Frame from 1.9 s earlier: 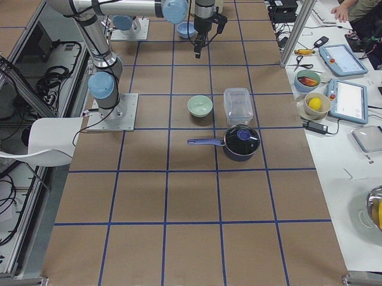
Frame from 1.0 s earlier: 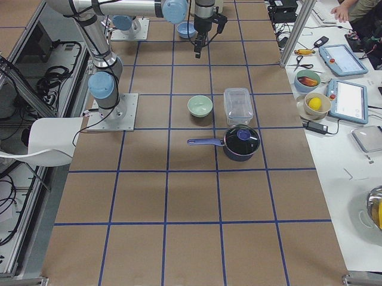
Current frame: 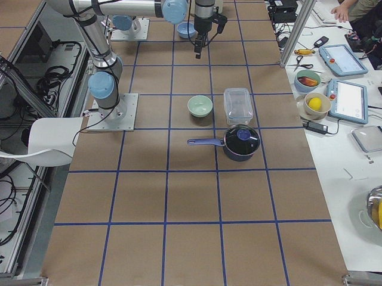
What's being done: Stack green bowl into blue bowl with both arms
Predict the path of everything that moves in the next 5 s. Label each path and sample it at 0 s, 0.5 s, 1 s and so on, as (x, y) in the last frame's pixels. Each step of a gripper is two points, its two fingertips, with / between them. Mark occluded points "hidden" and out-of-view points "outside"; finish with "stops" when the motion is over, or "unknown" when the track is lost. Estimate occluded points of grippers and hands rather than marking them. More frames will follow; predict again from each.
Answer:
blue bowl: (187, 30) (187, 30) (187, 30) (187, 30) hidden hidden hidden (199, 27) (202, 33) (206, 44) (210, 55)
left gripper: (198, 59)/(198, 56) (198, 60)/(198, 57) (198, 60)/(198, 57) (198, 60)/(198, 57) (199, 66)/(199, 62) (201, 76)/(201, 73) (202, 86)/(203, 83) (200, 105)/(201, 101) (198, 115)/(199, 111) stops
right gripper: outside outside outside (190, 29)/(190, 25) outside outside outside (199, 34)/(199, 32) (202, 40)/(202, 38) (207, 50)/(207, 48) (212, 61)/(211, 58)

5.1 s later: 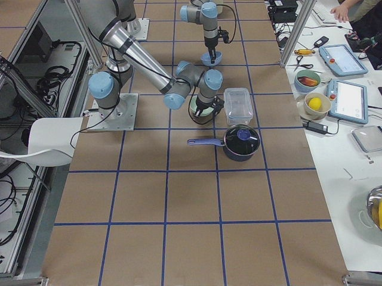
green bowl: (202, 106) (204, 98) (206, 90) (207, 82) (210, 63) (213, 49) (213, 52) (213, 55) (213, 57) stops
left gripper: (197, 116)/(198, 113) (199, 109)/(200, 107) (202, 102)/(202, 100) (203, 94)/(204, 91) (206, 74)/(207, 72) (207, 59)/(208, 56) (207, 60)/(208, 58) (207, 62)/(208, 60) (207, 63)/(208, 61) stops
right gripper: (213, 64)/(213, 61) (215, 49)/(214, 46) (216, 38)/(215, 35) outside outside outside outside outside outside outside outside

